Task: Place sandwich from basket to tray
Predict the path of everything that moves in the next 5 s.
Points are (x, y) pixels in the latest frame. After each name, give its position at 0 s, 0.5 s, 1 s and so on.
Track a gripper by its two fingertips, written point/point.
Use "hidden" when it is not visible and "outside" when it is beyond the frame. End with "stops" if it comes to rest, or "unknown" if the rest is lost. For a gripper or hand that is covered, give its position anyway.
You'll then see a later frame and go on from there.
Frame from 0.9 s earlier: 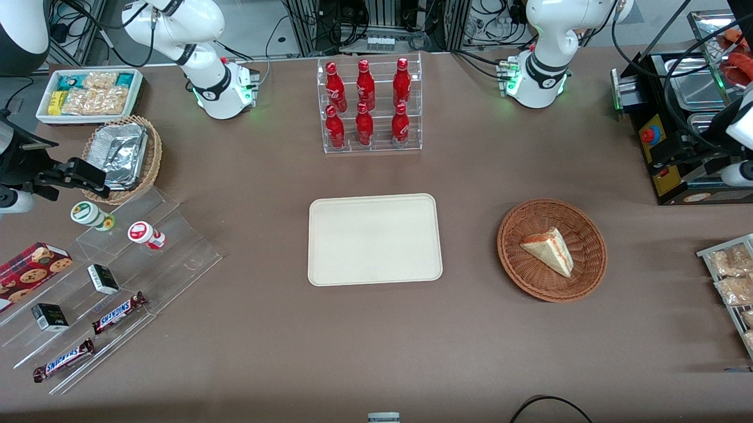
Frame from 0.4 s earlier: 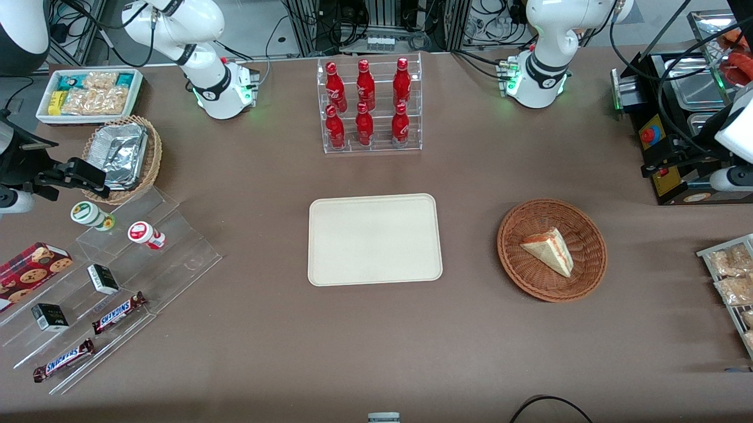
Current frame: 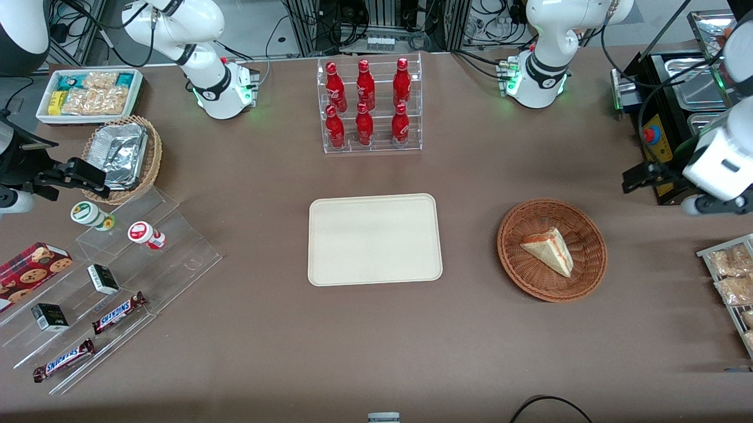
triangular sandwich: (549, 251) (549, 251) (549, 251) (549, 251) (549, 251) (549, 251) (549, 251) (551, 252) (537, 245) (487, 241) (420, 237)
gripper: (627, 188)/(673, 185) (596, 222)/(629, 205) (567, 237)/(590, 213) (554, 245)/(573, 222) (550, 251)/(567, 227) (545, 250)/(562, 227) (539, 253)/(555, 230) (542, 248)/(548, 240) (542, 235)/(546, 231) (475, 223)/(481, 220) (410, 214)/(416, 213)

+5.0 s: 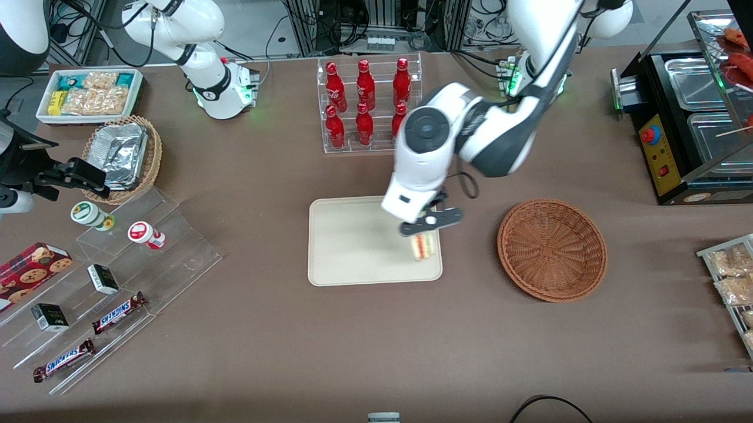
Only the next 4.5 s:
triangular sandwich: (420, 237) (379, 236) (372, 235) stops
gripper: (410, 214)/(416, 213) (377, 215)/(383, 215) (371, 218)/(376, 218) (372, 220)/(377, 220) (364, 223)/(382, 223) (356, 216)/(389, 216) (393, 206)/(432, 201) (491, 197)/(536, 185) (602, 177)/(651, 168) (644, 158)/(693, 151)

